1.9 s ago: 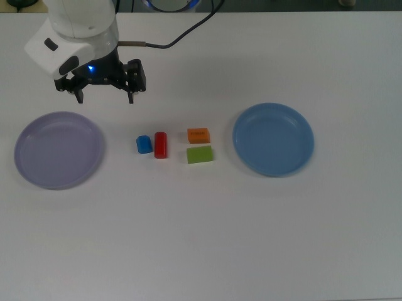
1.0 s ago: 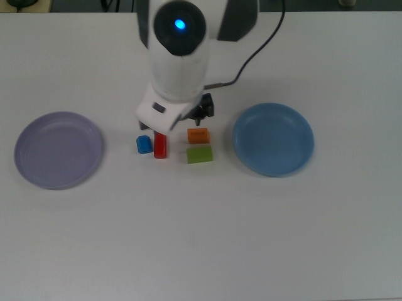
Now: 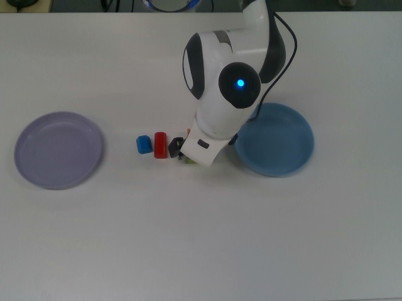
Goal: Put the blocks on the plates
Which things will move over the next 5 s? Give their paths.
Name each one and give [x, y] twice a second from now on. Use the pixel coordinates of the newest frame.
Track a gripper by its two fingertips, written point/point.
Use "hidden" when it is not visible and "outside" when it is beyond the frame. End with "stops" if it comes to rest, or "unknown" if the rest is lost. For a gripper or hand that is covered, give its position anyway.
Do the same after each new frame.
green block: [200, 155] [197, 157] [209, 152] [247, 136] [266, 132] [261, 133] [257, 131] stops
gripper: [181, 156]/[215, 149] [183, 158]/[207, 153] [186, 159]/[211, 154] [233, 137]/[257, 129] [257, 132]/[278, 123] [247, 135]/[276, 124] [195, 124]/[228, 118] [172, 121]/[208, 125] [183, 123]/[217, 125] [181, 130]/[216, 132] [183, 135]/[207, 137]

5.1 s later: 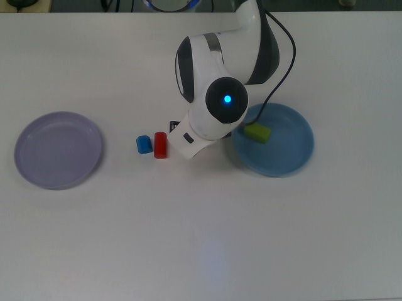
orange block: hidden [202, 139] [247, 146] [260, 148] stops
red cylinder block: [161, 145] [161, 145] [161, 145] [161, 145] [161, 145] [161, 145] [161, 145] [161, 145] [158, 145] [150, 147] [107, 141]
gripper: [184, 136]/[206, 137] [190, 139]/[210, 140] [239, 144]/[260, 142] [249, 152]/[268, 149] [241, 151]/[273, 146] [197, 150]/[234, 149] [162, 144]/[199, 147] [152, 143]/[187, 146] [153, 143]/[182, 145] [152, 145]/[165, 146] [102, 137]/[115, 141]

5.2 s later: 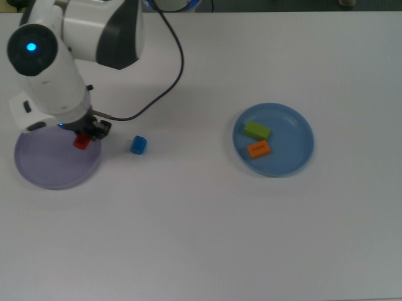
red cylinder block: [84, 137] [58, 148] [56, 148] [49, 145] [42, 142] [39, 141] stops
blue cube: [139, 145] [139, 145] [139, 145] [139, 145] [139, 145] [139, 145] [136, 147] [113, 145] [74, 144] [71, 151] [71, 152]
gripper: [79, 132]/[92, 137] [55, 142]/[68, 148] [47, 139]/[77, 153] [82, 132]/[117, 144] [131, 134]/[167, 140] [126, 135]/[161, 142] [130, 143]/[152, 147] [113, 147]/[128, 151] [64, 137]/[77, 142] [64, 148]/[81, 154] [49, 138]/[84, 151]

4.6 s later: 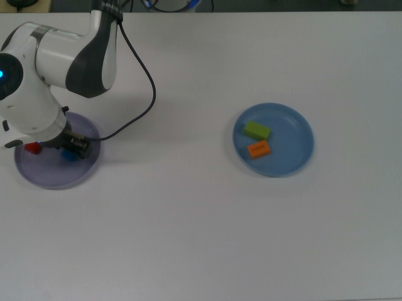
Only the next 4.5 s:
gripper: [61, 146]/[83, 155] [51, 135]/[88, 148] [81, 120]/[122, 129] [103, 112]/[145, 119] [102, 112]/[145, 118] [99, 108]/[141, 115] [108, 108]/[150, 114] stops

